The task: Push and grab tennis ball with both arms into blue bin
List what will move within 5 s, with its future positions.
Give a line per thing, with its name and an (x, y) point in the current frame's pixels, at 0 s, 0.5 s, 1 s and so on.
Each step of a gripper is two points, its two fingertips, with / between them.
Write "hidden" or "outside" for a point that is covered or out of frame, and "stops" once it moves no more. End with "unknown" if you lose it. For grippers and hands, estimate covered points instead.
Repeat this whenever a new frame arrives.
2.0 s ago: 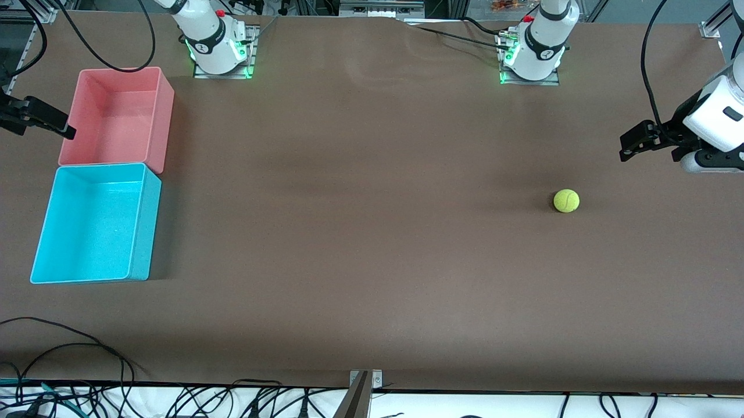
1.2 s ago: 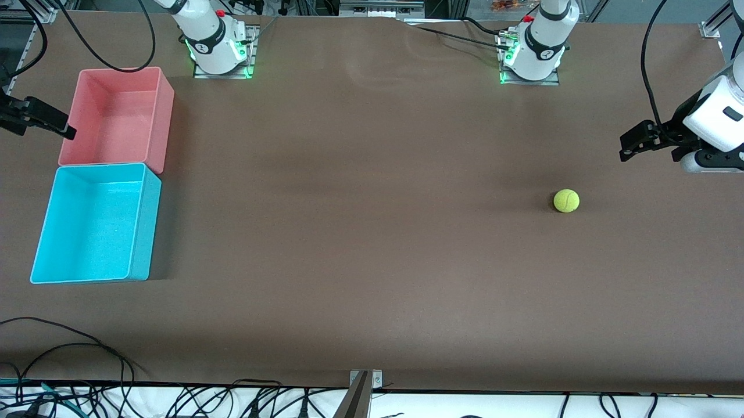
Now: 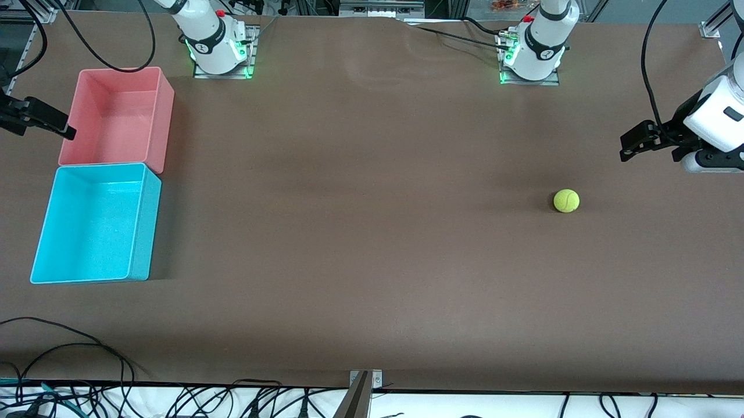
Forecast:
robot's left gripper: (624, 156)/(672, 156) (624, 156)/(672, 156) (624, 156)/(672, 156) (625, 156)/(672, 156) (625, 156)/(672, 156) (629, 156)/(676, 156) (633, 154)/(671, 153) (644, 154)/(647, 154) (661, 157)/(661, 157) (651, 172)/(652, 172) (645, 180)/(645, 181)

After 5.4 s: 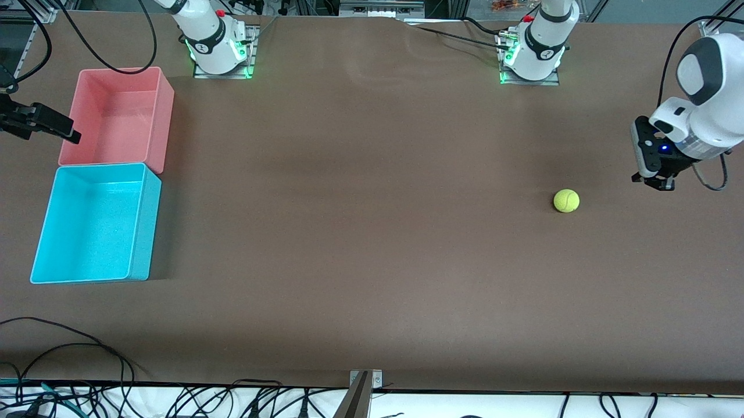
yellow tennis ball: (566, 201) (566, 201) (566, 201) (566, 201) (566, 201) (566, 201) (566, 201) (516, 211) (451, 226) (386, 241) (334, 255)
robot's left gripper: (638, 180)/(638, 180) (619, 179)/(619, 180) (617, 196)/(617, 196) (619, 206)/(619, 206) (614, 207)/(614, 207) (612, 206)/(612, 206) (600, 200)/(600, 200) (527, 200)/(527, 200) (524, 201)/(524, 202) (578, 216)/(578, 216) (629, 235)/(637, 247)

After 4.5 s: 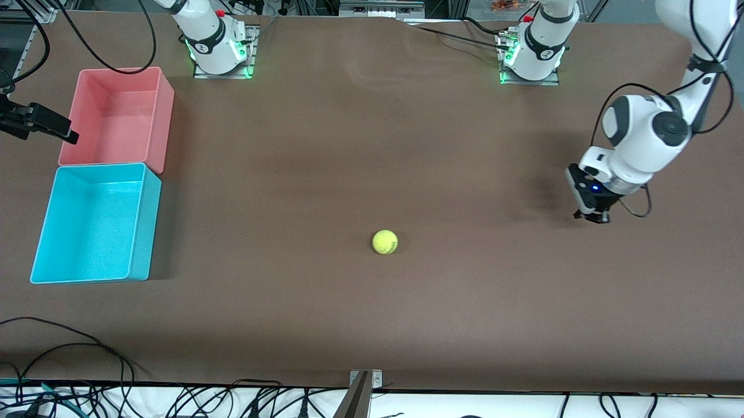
yellow tennis ball: (385, 242) (333, 255) (290, 266) (260, 274) (234, 281) (228, 285) (224, 287) (224, 286) (224, 286) (224, 285) (211, 275)
robot's left gripper: (578, 216)/(578, 216) (629, 235)/(638, 247) (619, 233)/(647, 262) (604, 229)/(640, 253) (585, 200)/(628, 214) (564, 166)/(609, 163) (619, 164)/(663, 155) (629, 162)/(673, 155) (622, 158)/(665, 153) (615, 149)/(660, 146) (620, 148)/(666, 146)
robot's right gripper: (29, 135)/(74, 139) (36, 136)/(81, 140) (64, 159)/(109, 160) (110, 232)/(151, 231) (154, 283)/(191, 281) (177, 298)/(213, 295) (201, 296)/(234, 292) (205, 298)/(238, 293) (211, 294)/(242, 290) (217, 294)/(238, 291) (206, 282)/(228, 279)

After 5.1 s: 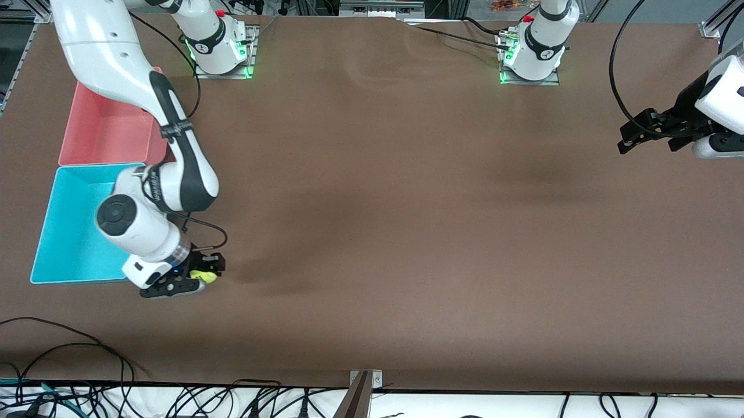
yellow tennis ball: (205, 271) (143, 241) (96, 201) (119, 182) (127, 175) (130, 177) (137, 192) (135, 205) stops
robot's right gripper: (194, 276)/(218, 273) (130, 247)/(155, 242) (92, 203)/(115, 201) (120, 180)/(140, 178) (123, 179)/(143, 176) (123, 178)/(146, 175) (111, 184)/(140, 179) (70, 198)/(105, 193) (57, 207)/(98, 203) (33, 189)/(79, 188) (23, 168)/(70, 167)

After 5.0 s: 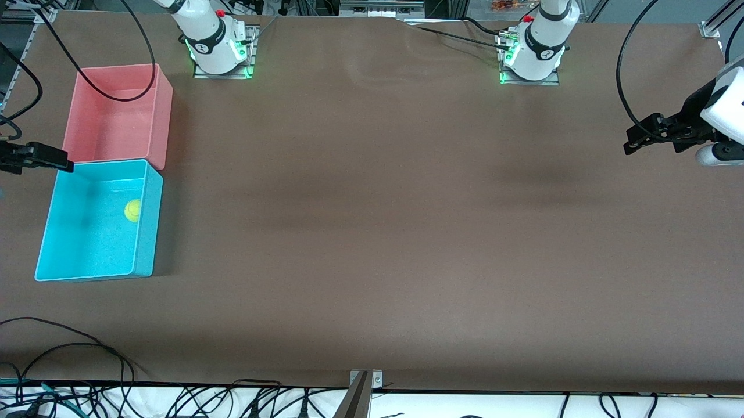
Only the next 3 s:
robot's right gripper: (24, 169)/(71, 167) (45, 171)/(91, 171) (51, 150)/(96, 151) (54, 148)/(98, 148) (51, 152)/(95, 152) (41, 149)/(85, 151) (44, 150)/(88, 151)

